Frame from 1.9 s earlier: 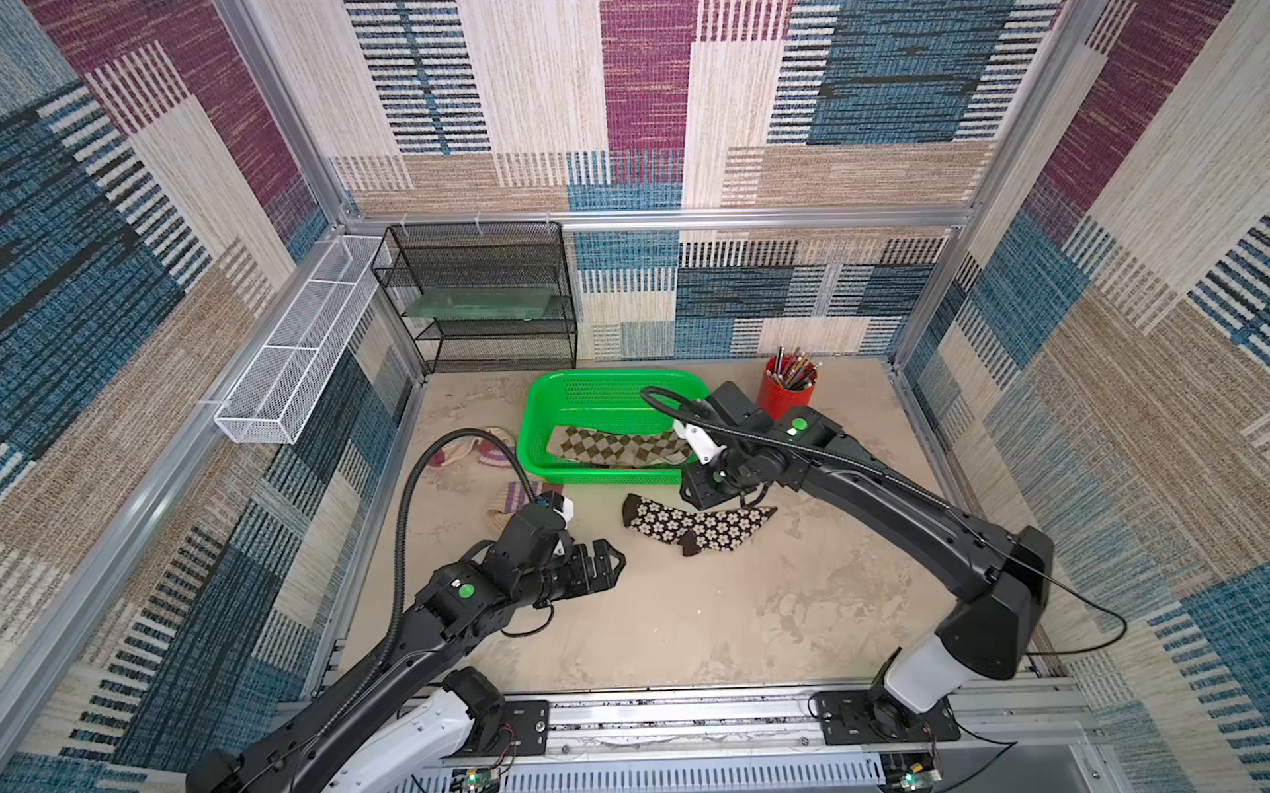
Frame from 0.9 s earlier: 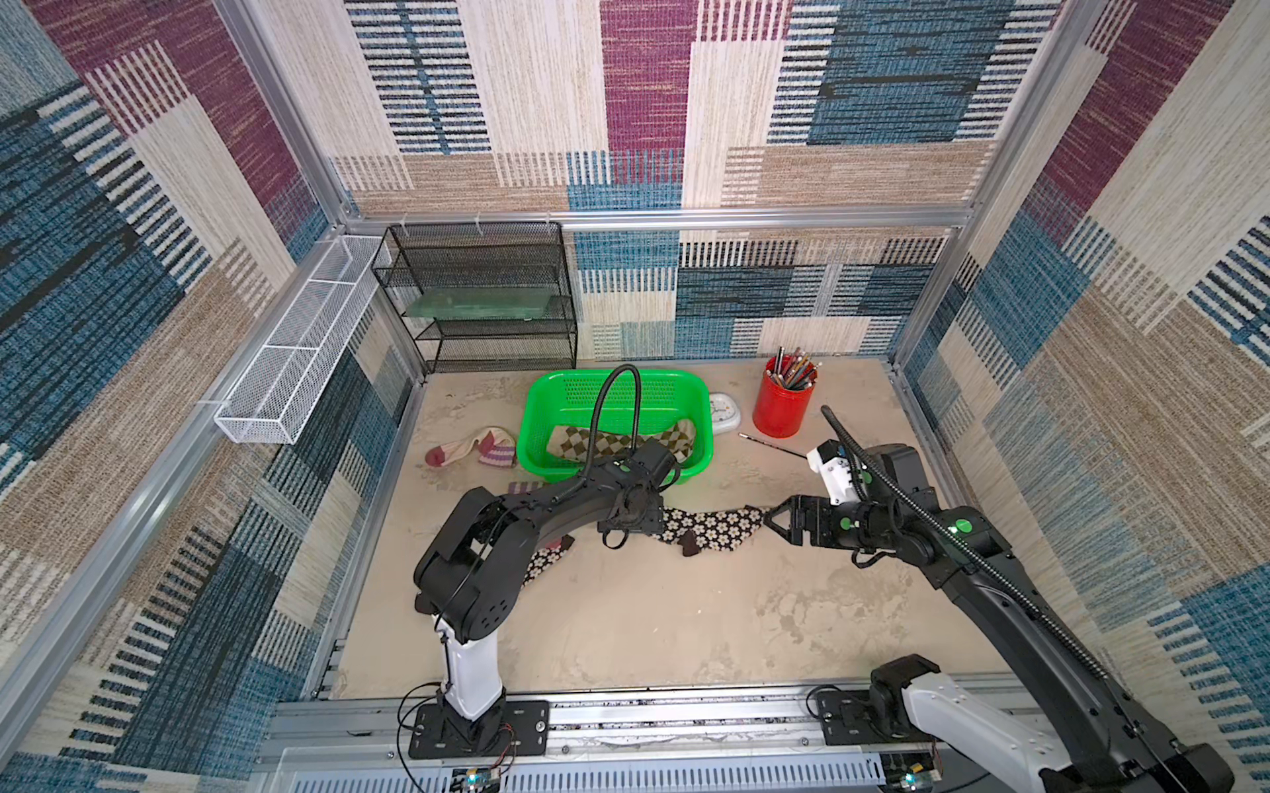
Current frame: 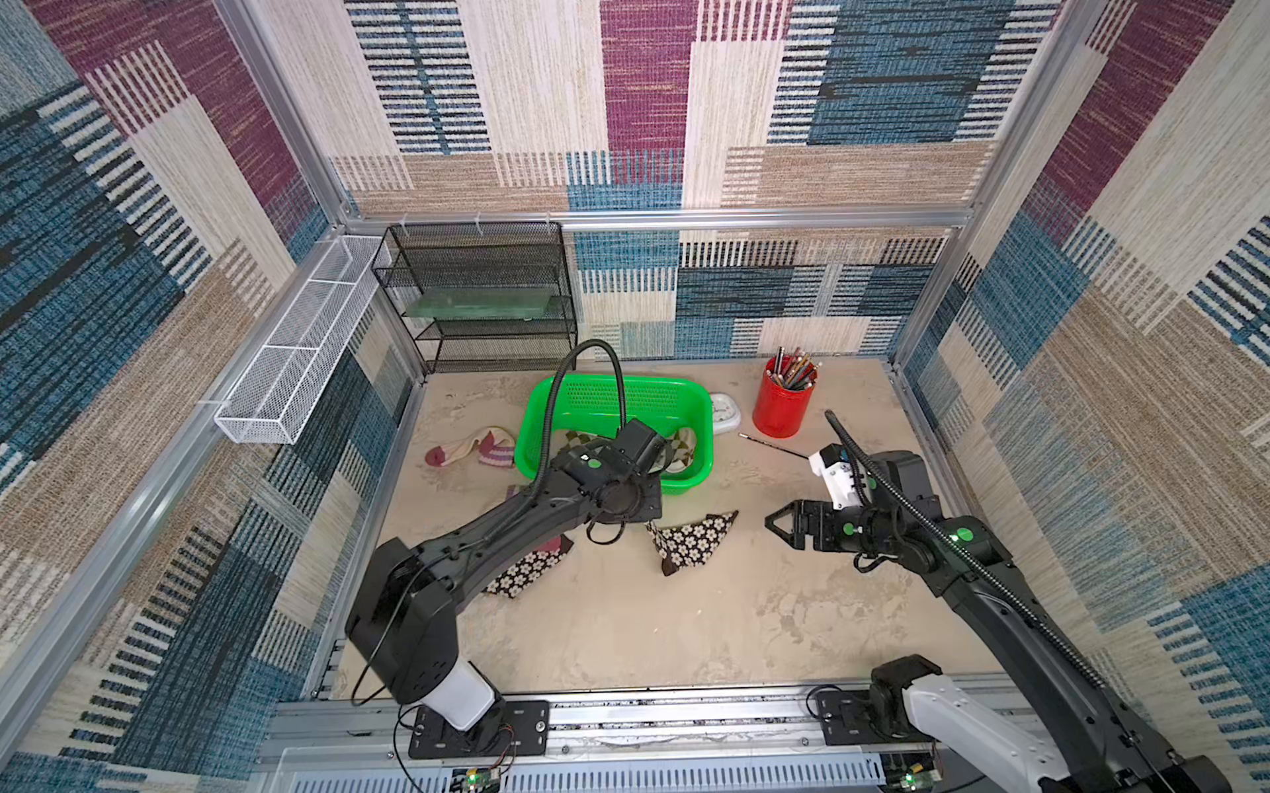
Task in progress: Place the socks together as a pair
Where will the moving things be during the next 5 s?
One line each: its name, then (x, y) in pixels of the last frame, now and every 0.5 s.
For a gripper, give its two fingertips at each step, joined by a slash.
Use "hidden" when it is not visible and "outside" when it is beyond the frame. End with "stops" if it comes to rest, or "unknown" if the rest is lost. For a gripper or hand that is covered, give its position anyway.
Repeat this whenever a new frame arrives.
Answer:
brown floral sock: (689, 539) (708, 538) (728, 563) (722, 577) (686, 568) (669, 578) (673, 585) (687, 569) (748, 599) stops
robot's left gripper: (643, 507)/(646, 507) (703, 500)/(705, 499) (744, 531)/(746, 531) (713, 540)/(715, 540) (664, 521)/(665, 519) (629, 566)/(631, 565) (626, 586)/(629, 585) (681, 589)/(687, 590) (724, 603)/(753, 621) (614, 520)/(650, 519) (528, 577)/(559, 562)
robot's right gripper: (767, 521)/(803, 524) (783, 505)/(819, 512) (788, 501)/(823, 507) (786, 504)/(821, 510) (764, 536)/(795, 539) (733, 562)/(768, 569) (728, 573)/(741, 575) (717, 524)/(718, 524) (743, 481)/(757, 484) (720, 545)/(735, 545) (682, 569)/(696, 564)

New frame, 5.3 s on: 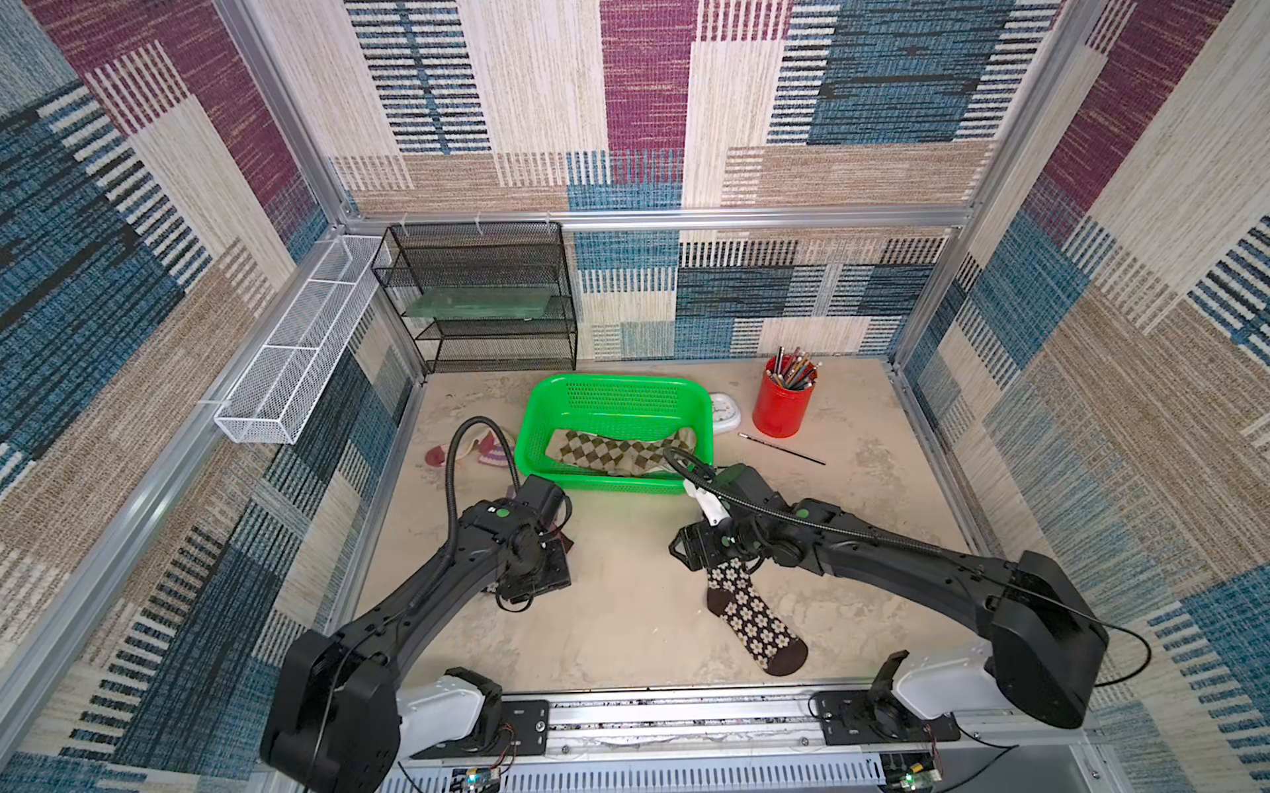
brown floral sock: (494, 575) (505, 572) (515, 569) (585, 554) (711, 529) (722, 539) (763, 551) (770, 543) (767, 547) (756, 587) (757, 576)
robot's left gripper: (536, 591)/(564, 582) (537, 570)/(560, 568) (550, 565)/(551, 565) (602, 511)/(602, 511) (697, 505)/(698, 505) (754, 507)/(755, 507) (765, 518)/(766, 518) (766, 524)/(767, 524) (734, 534)/(753, 534) (700, 519)/(736, 524) (672, 532)/(712, 534)
robot's right gripper: (671, 550)/(703, 538) (682, 541)/(715, 527) (688, 542)/(720, 529) (687, 540)/(719, 528) (727, 502)/(749, 493) (746, 518)/(757, 496) (770, 502)/(777, 477) (769, 504)/(768, 492) (771, 505)/(771, 504) (751, 539)/(751, 539) (724, 499)/(725, 500)

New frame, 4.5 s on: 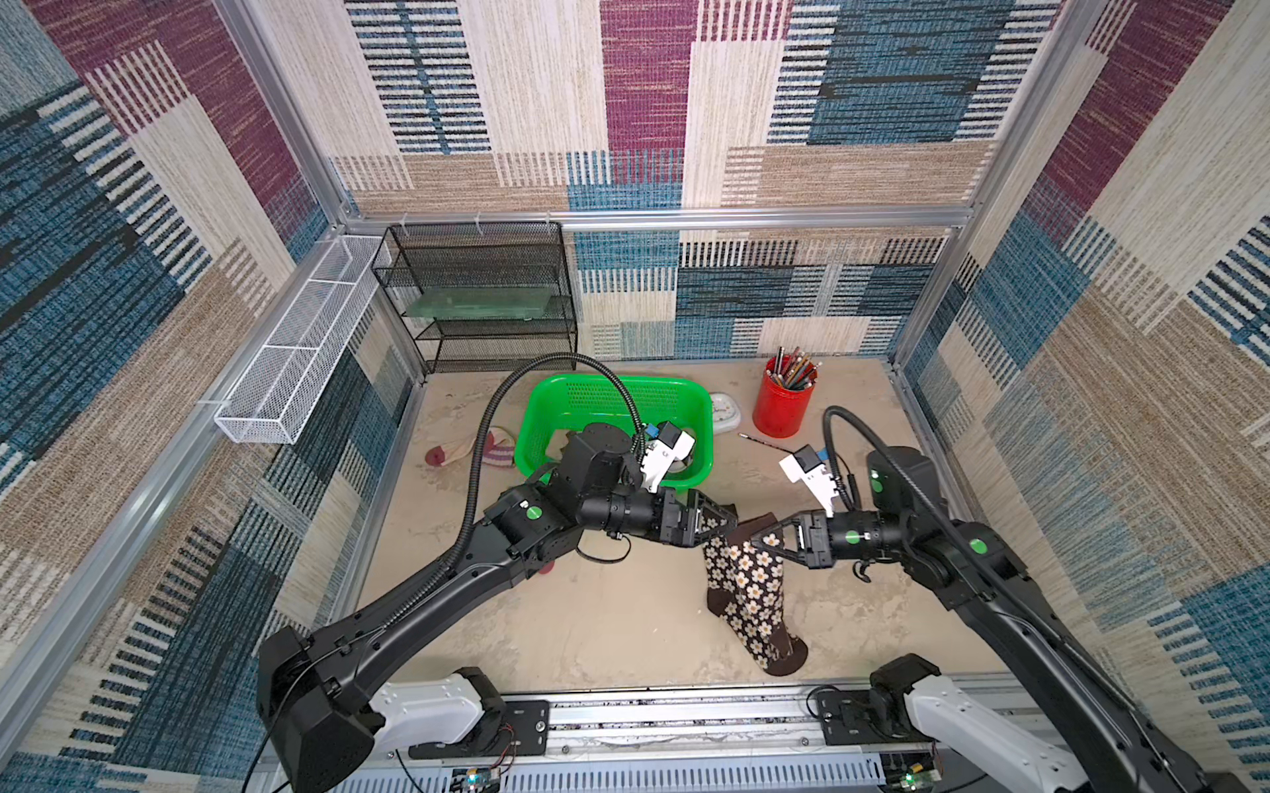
brown floral sock: (748, 599) (749, 602) (747, 605) (739, 605) (731, 605) (726, 605) (723, 603) (716, 598) (709, 594) (698, 594) (681, 602)
brown floral sock: (756, 587) (757, 576) (755, 570) (747, 573) (739, 575) (734, 577) (731, 576) (723, 573) (715, 571) (703, 572) (684, 581)
robot's left gripper: (700, 519)/(736, 524) (672, 532)/(712, 534) (658, 544)/(697, 545) (650, 548)/(690, 549) (606, 548)/(646, 544) (580, 574)/(620, 568) (579, 572)/(619, 565) (567, 578)/(608, 571) (576, 576)/(618, 569) (559, 578)/(602, 572) (543, 583)/(586, 573)
robot's right gripper: (751, 539)/(752, 539) (724, 499)/(725, 500) (710, 518)/(729, 526) (735, 529)/(746, 531) (697, 550)/(702, 550) (671, 532)/(677, 530) (650, 536)/(656, 533) (619, 553)/(624, 549) (684, 548)/(685, 548) (623, 563)/(623, 562) (614, 567)/(631, 550)

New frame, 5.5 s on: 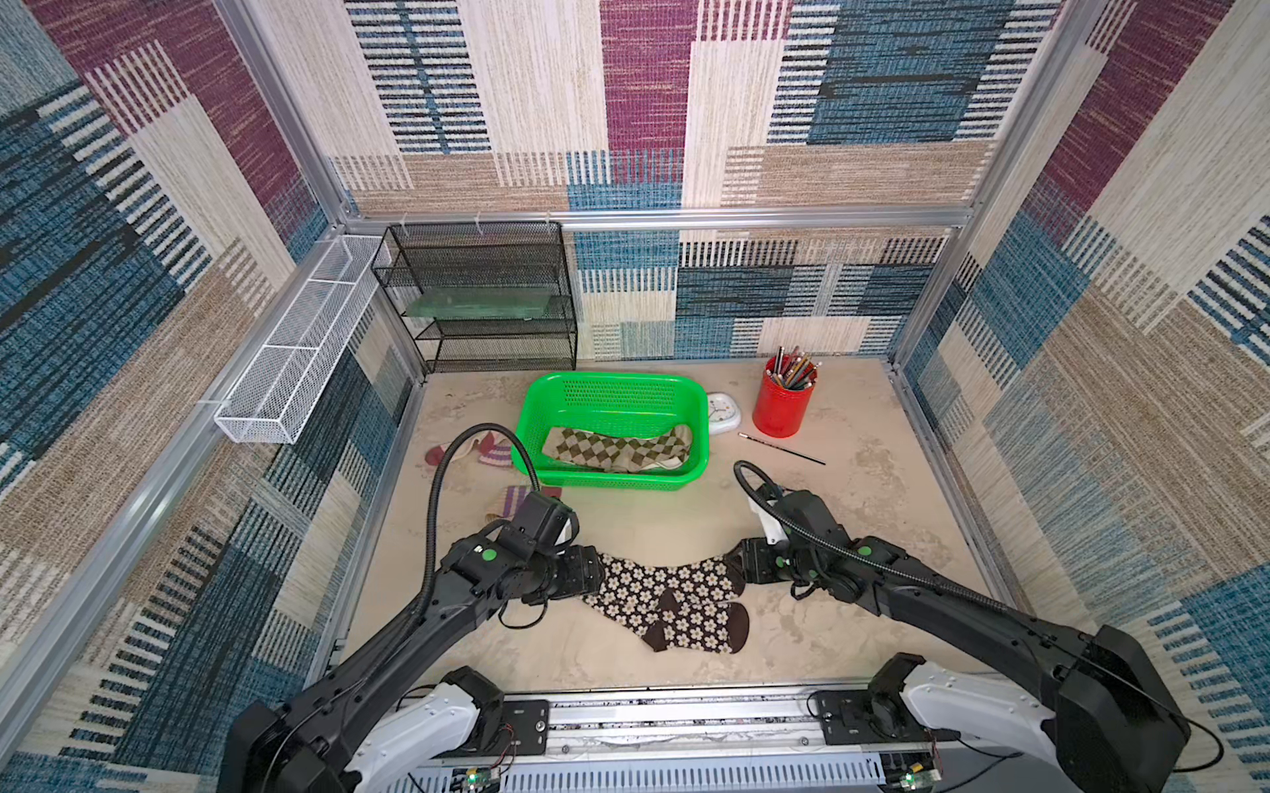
robot's left gripper: (565, 583)/(604, 574) (572, 566)/(598, 559) (580, 570)/(599, 566) (574, 572)/(591, 569) (571, 566)/(596, 561) (588, 561)/(606, 559) (598, 564)/(606, 564) (597, 562)/(598, 562) (573, 589)/(575, 588) (555, 588)/(580, 576) (570, 603)/(588, 595)
robot's right gripper: (726, 559)/(749, 557) (736, 560)/(752, 561) (729, 569)/(731, 568) (744, 560)/(746, 561) (746, 586)/(747, 586) (750, 593)/(751, 594) (752, 593)/(753, 594) (754, 588)/(755, 589) (737, 567)/(738, 568) (731, 580)/(732, 580) (737, 580)/(738, 581)

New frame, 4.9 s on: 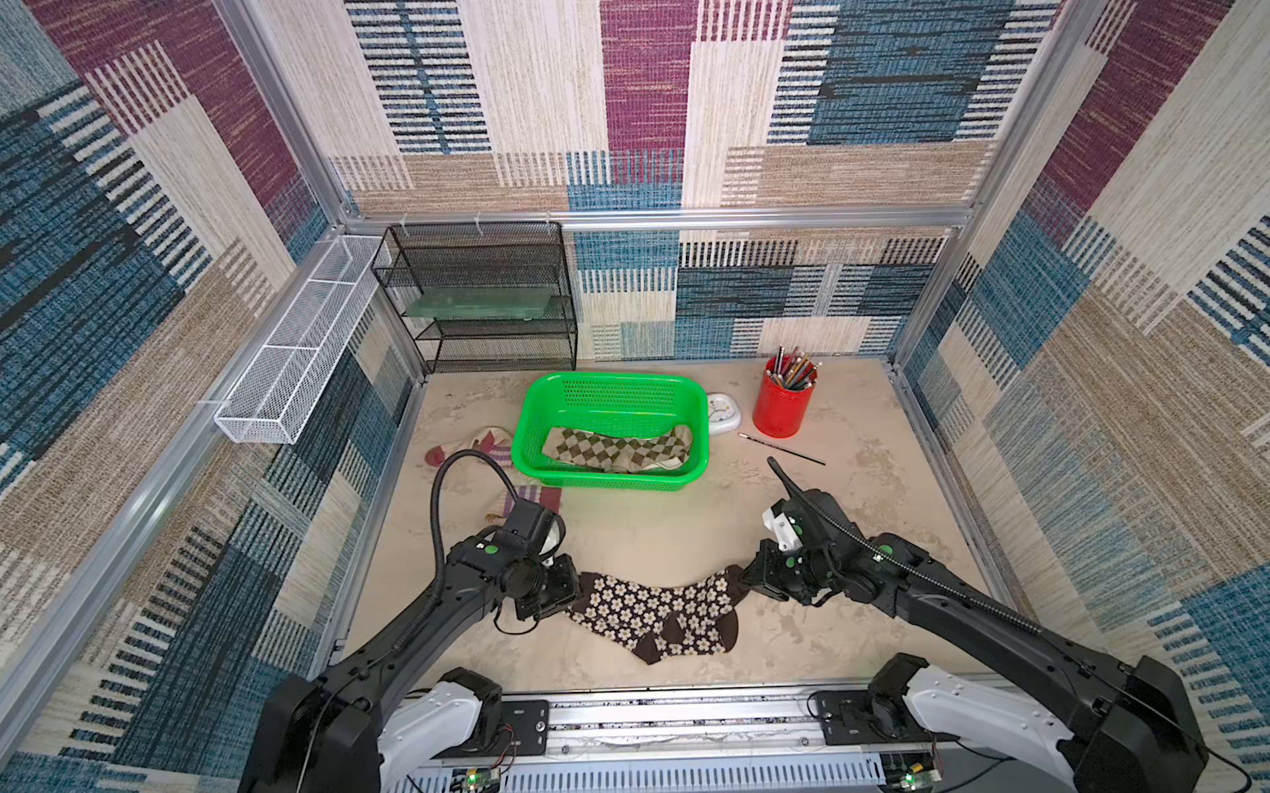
brown floral sock: (649, 619) (649, 619) (653, 619) (653, 617) (654, 620) (658, 624) (659, 624) (665, 624) (654, 575) (638, 514) (622, 452)
brown floral sock: (653, 605) (653, 605) (657, 603) (653, 603) (650, 615) (657, 621) (659, 623) (665, 623) (654, 573) (638, 511) (622, 449)
robot's left gripper: (568, 604)/(587, 594) (579, 595)/(593, 589) (592, 581)/(593, 581) (584, 564)/(584, 563) (574, 581)/(574, 580) (579, 587)/(580, 587) (564, 592)/(593, 581) (567, 597)/(597, 587) (596, 590)/(597, 589) (590, 483)/(591, 483) (564, 415)/(564, 415)
robot's right gripper: (737, 581)/(738, 581) (738, 582)/(739, 582) (739, 578)/(741, 578) (736, 579)/(737, 580) (727, 613)/(728, 614) (743, 624)/(744, 625) (743, 619)/(763, 627) (739, 623)/(759, 630) (746, 616)/(748, 617) (714, 516)/(716, 517) (671, 418)/(674, 419)

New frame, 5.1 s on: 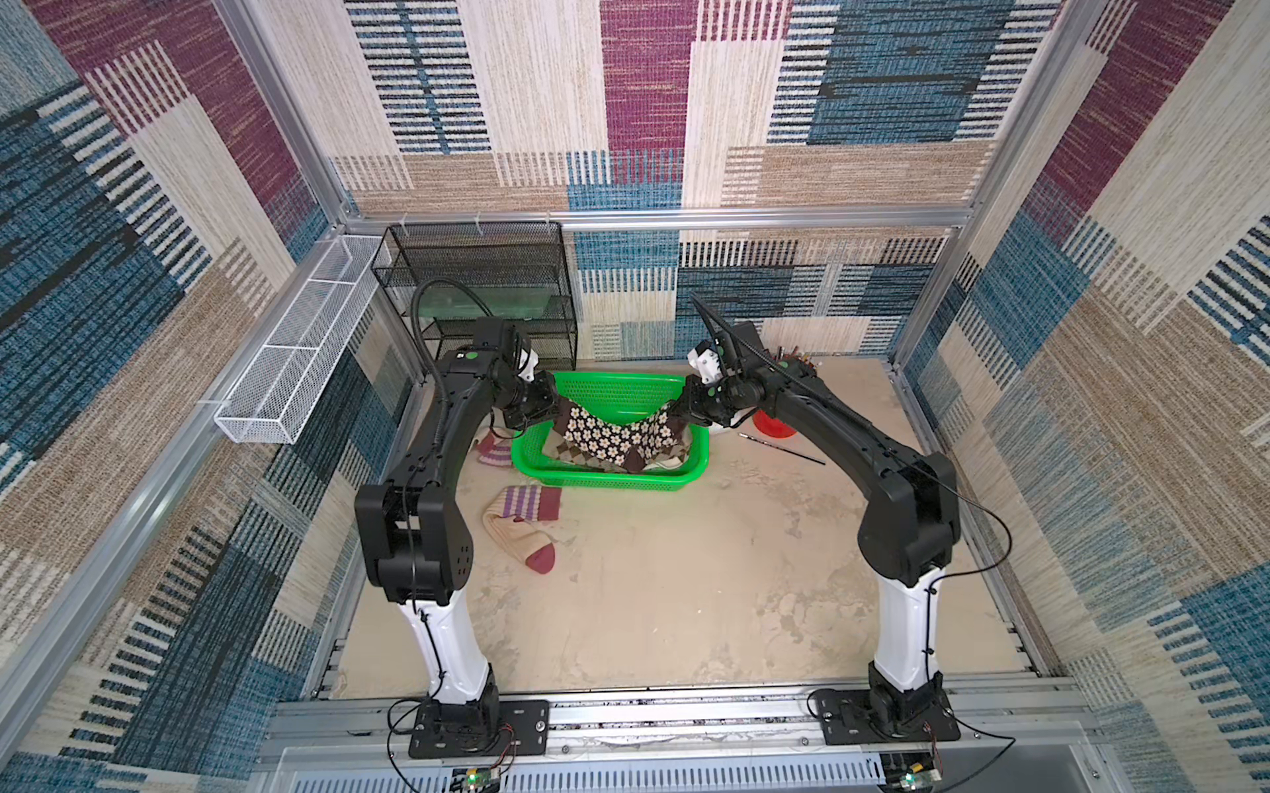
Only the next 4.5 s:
beige sock with purple stripes: (524, 523) (524, 523) (524, 523) (524, 523) (524, 523) (547, 531) (606, 550) (648, 561) (664, 562) (681, 563)
robot's left gripper: (562, 411)/(562, 411) (561, 424)/(572, 419) (525, 416)/(565, 396) (522, 536)/(560, 515) (530, 568)/(555, 559) (542, 556)/(544, 556) (612, 605)/(613, 605) (722, 570)/(736, 565) (640, 537)/(666, 532) (624, 529)/(643, 536)
robot's right gripper: (670, 412)/(672, 413) (673, 415)/(684, 419) (677, 397)/(710, 404) (691, 473)/(730, 470) (713, 513)/(748, 512) (719, 519)/(753, 517) (732, 518)/(767, 518) (769, 518)/(807, 523) (755, 548)/(789, 555) (751, 551)/(784, 557)

